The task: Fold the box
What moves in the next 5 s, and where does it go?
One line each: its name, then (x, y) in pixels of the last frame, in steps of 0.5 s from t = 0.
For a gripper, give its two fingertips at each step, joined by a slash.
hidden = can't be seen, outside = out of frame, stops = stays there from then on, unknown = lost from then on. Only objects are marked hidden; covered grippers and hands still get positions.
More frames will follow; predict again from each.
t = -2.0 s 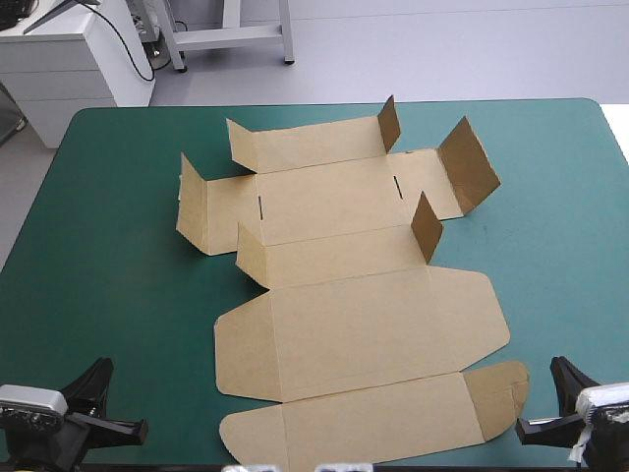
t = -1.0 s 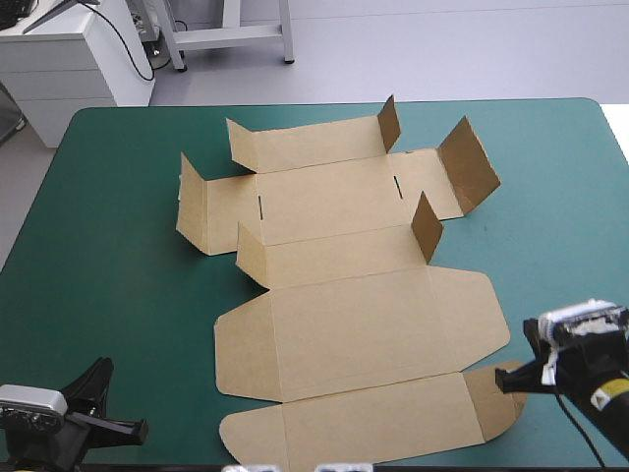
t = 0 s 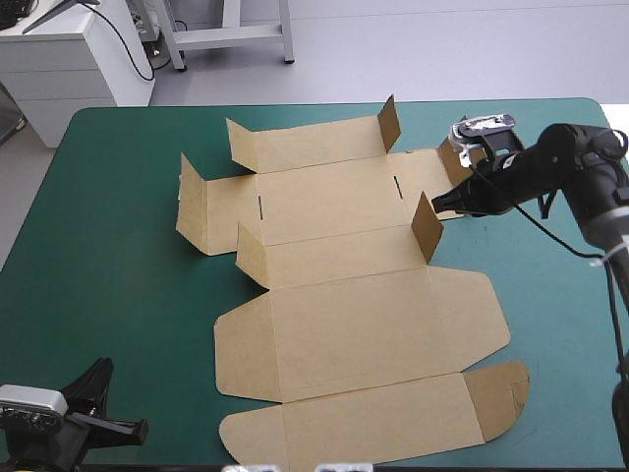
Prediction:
brown cardboard box: (350, 283) (350, 283) (350, 283) (343, 295) (337, 308) (329, 294) (328, 299) stops
left gripper: (101, 360)/(109, 361) (101, 360)/(109, 361) (101, 360)/(109, 361) (101, 360)/(109, 361) (101, 360)/(109, 361) (101, 360)/(109, 361) (101, 360)/(109, 361) (101, 360)/(109, 361) (85, 345)/(93, 346) (71, 321)/(78, 324) (94, 312)/(99, 316)
right gripper: (452, 204)/(462, 197) (428, 213)/(448, 201) (417, 232)/(433, 224) (383, 225)/(392, 217) (348, 216)/(350, 209) (329, 215)/(329, 208) (328, 218)/(331, 205) (354, 205)/(367, 183) (410, 204)/(428, 188) (448, 252)/(467, 238) (473, 288)/(490, 275)

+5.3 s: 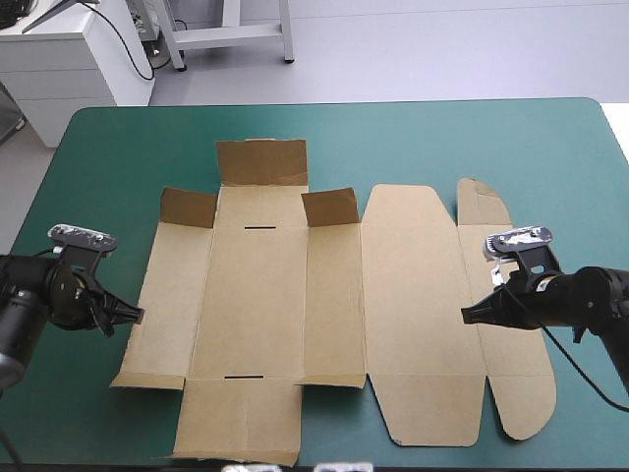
brown cardboard box: (328, 299) (328, 299) (328, 299) (328, 299) (339, 298) (347, 297) (352, 296) (355, 296) (345, 298) (333, 299) (321, 301)
left gripper: (106, 307)/(110, 312) (120, 284)/(121, 292) (123, 288)/(123, 296) (154, 297)/(134, 311) (159, 304)/(138, 316) (164, 309)/(143, 320) (191, 296)/(176, 303) (210, 292)/(201, 295) (208, 280)/(200, 281) (210, 258)/(203, 256) (211, 236)/(205, 231)
right gripper: (486, 306)/(502, 294) (484, 317)/(499, 306) (482, 322)/(497, 311) stops

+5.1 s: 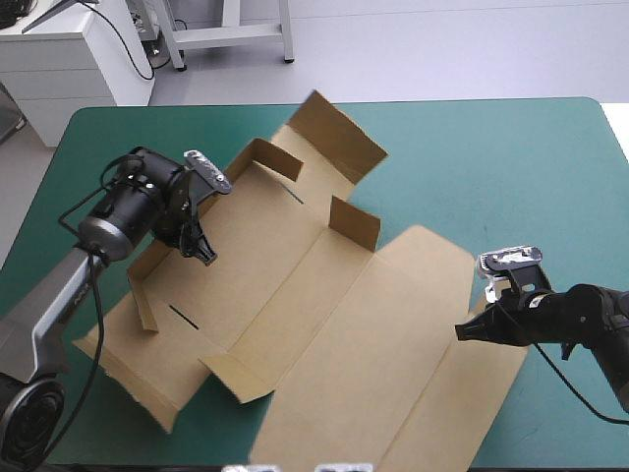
brown cardboard box: (318, 302) (340, 311) (331, 317) (334, 319) (334, 319) (334, 319) (329, 321) stops
left gripper: (211, 231)/(205, 226) (268, 212)/(265, 204) (288, 212)/(287, 203) stops
right gripper: (481, 324)/(496, 312) (481, 322)/(496, 310) (481, 318)/(496, 307) (481, 311)/(496, 300) (472, 250)/(484, 242) (463, 188)/(472, 183) (464, 199)/(472, 194) (457, 236)/(463, 230) (448, 256)/(453, 249) (457, 230)/(463, 223) (465, 201)/(471, 194)

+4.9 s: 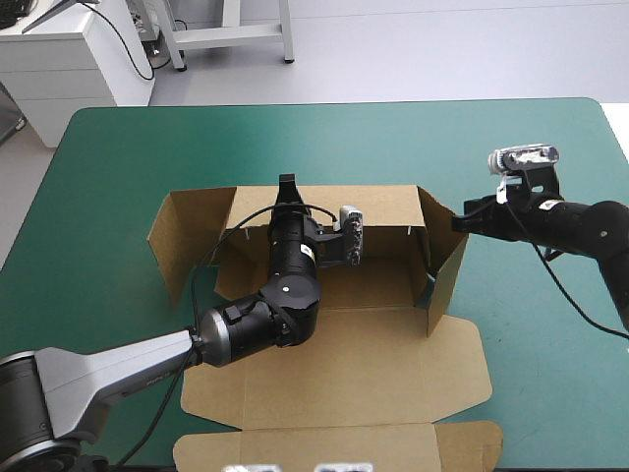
brown cardboard box: (326, 323) (328, 322) (328, 322) (328, 322) (328, 322) (327, 323) (326, 323) (325, 322) (324, 322) (332, 320) (346, 314)
right gripper: (465, 208)/(471, 202) (466, 176)/(472, 169) (469, 199)/(475, 193) (472, 224)/(478, 218) (460, 253)/(465, 246) (442, 268)/(447, 261) (419, 275)/(423, 268) (396, 269)/(402, 262) (399, 255)/(412, 245) (408, 235)/(424, 226) (412, 212)/(426, 205)

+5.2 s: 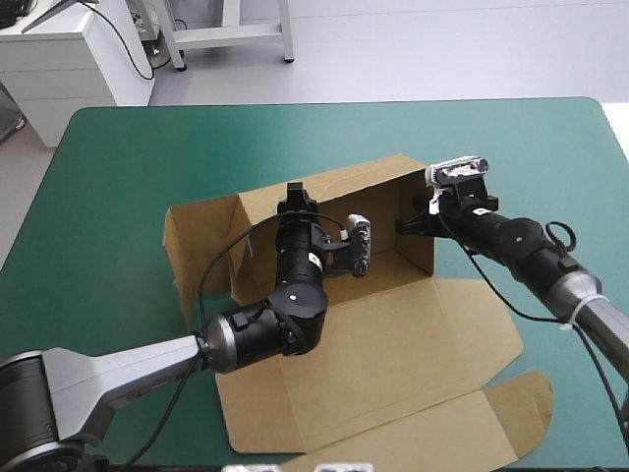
brown cardboard box: (351, 312) (346, 306) (341, 299) (338, 294) (335, 290) (348, 295) (372, 312) (371, 309) (371, 304) (371, 303) (371, 296)
left gripper: (297, 226)/(296, 206) (296, 246)/(293, 213) (296, 265)/(289, 221) (250, 258)/(244, 220) (173, 231)/(171, 212) (122, 215)/(122, 206) (114, 213)/(113, 204) stops
right gripper: (414, 204)/(427, 198) (415, 194)/(427, 189) (416, 185)/(427, 181) (418, 181)/(428, 179) (421, 182)/(431, 180) (431, 191)/(441, 189) (446, 211)/(456, 209) (439, 211)/(449, 209) (431, 204)/(456, 203) (431, 210)/(468, 210) (436, 212)/(470, 211)

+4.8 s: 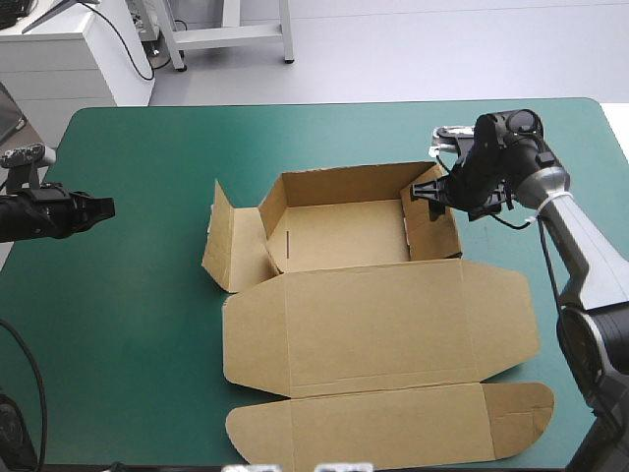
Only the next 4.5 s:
brown cardboard box: (371, 303) (371, 287) (370, 271) (366, 254) (350, 247) (348, 249) (376, 249) (381, 248) (385, 247) (389, 247)
left gripper: (112, 210)/(111, 202) (111, 209)/(110, 200) (110, 207)/(110, 199) (118, 204)/(117, 196) (147, 201)/(145, 193) (188, 201)/(188, 193) (235, 198)/(235, 191) (238, 186)/(237, 178) (241, 174)/(240, 165) (243, 164)/(242, 155)
right gripper: (433, 217)/(473, 217) (439, 205)/(468, 204) (445, 192)/(462, 190) (455, 174)/(466, 172) (454, 163)/(465, 161) (441, 168)/(453, 167) (448, 166)/(459, 164) (450, 166)/(461, 164) stops

